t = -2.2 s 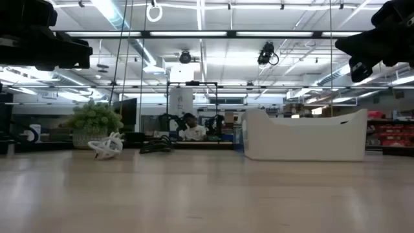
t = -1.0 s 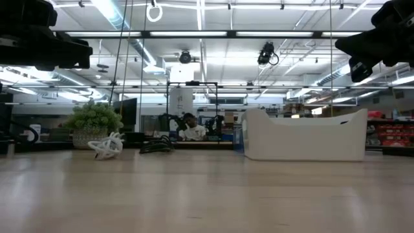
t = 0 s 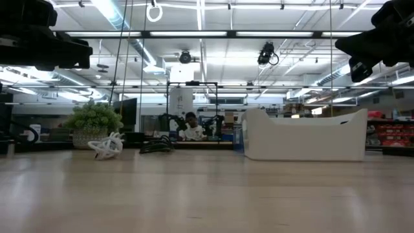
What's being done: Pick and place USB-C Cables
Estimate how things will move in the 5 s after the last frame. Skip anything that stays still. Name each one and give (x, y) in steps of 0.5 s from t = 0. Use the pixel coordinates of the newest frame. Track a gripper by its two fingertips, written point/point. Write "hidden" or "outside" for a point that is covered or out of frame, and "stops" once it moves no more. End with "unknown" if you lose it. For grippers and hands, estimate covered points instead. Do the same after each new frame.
left gripper: (92, 50)/(89, 45) (103, 41)/(100, 40) (113, 32)/(111, 35) (114, 33)/(112, 35) (110, 24)/(108, 27) (51, 32)/(53, 38) (1, 89)/(5, 92) outside outside outside outside

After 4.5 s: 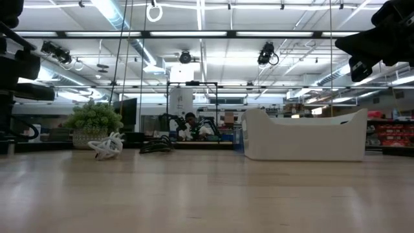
red coiled cable: hidden hidden hidden hidden (149, 61) (193, 34) (230, 11) hidden hidden hidden (302, 79)
left gripper: outside outside outside outside (151, 60)/(159, 54) (197, 29)/(202, 25) outside outside outside outside (304, 77)/(305, 72)

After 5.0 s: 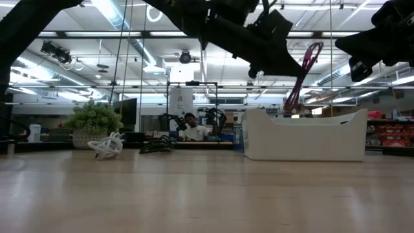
left gripper: (304, 77)/(305, 72) (296, 94)/(298, 90) (288, 112)/(290, 108) (280, 110)/(284, 106) (271, 52)/(275, 47) outside (204, 25)/(208, 21) (182, 47)/(186, 42) (142, 83)/(155, 82) (111, 116)/(133, 118) (97, 140)/(118, 139)

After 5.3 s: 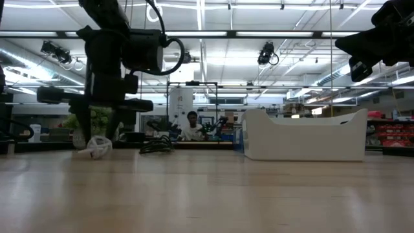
white coiled cable: (98, 148) (123, 130) (190, 67) (220, 23) hidden (273, 2) (289, 9) (301, 32) (295, 69) (294, 93) (293, 102)
left gripper: (89, 148)/(106, 146) (116, 131)/(125, 128) (186, 68)/(192, 63) (224, 16)/(230, 10) outside outside (296, 1)/(298, 0) (303, 27)/(304, 24) (297, 66)/(299, 62) (293, 97)/(295, 93) (288, 111)/(290, 107)

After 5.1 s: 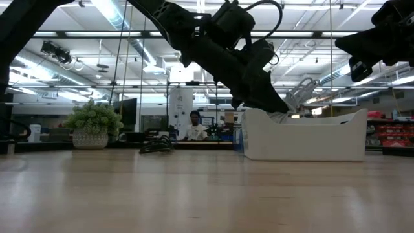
white coiled cable: (292, 104) (309, 120) hidden hidden hidden hidden hidden hidden hidden hidden hidden
left gripper: (287, 113)/(289, 109) (284, 117)/(292, 111) (289, 106)/(298, 98) (267, 90)/(275, 81) (240, 92)/(246, 84) (209, 107)/(213, 101) (177, 121)/(180, 118) (163, 125)/(174, 124) (157, 135)/(173, 134) (154, 144)/(171, 143) (156, 145)/(168, 144)
right gripper: (335, 44)/(337, 41) (335, 44)/(337, 41) (335, 44)/(337, 41) (335, 42)/(337, 39) (335, 40)/(337, 37) (335, 39)/(337, 35) stops

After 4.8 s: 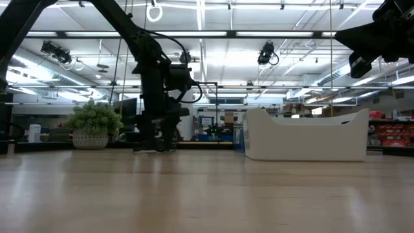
black coiled cable: (155, 146) (159, 141) (170, 130) (196, 101) (224, 58) (244, 26) (255, 11) (272, 17) (293, 47) (291, 71) (290, 96)
left gripper: (152, 147)/(167, 146) (161, 143)/(170, 141) (176, 132)/(181, 129) (202, 101)/(206, 98) (230, 57)/(234, 53) (250, 22)/(254, 18) outside (281, 9)/(284, 5) (301, 42)/(303, 38) (295, 72)/(298, 67) (288, 102)/(293, 97)

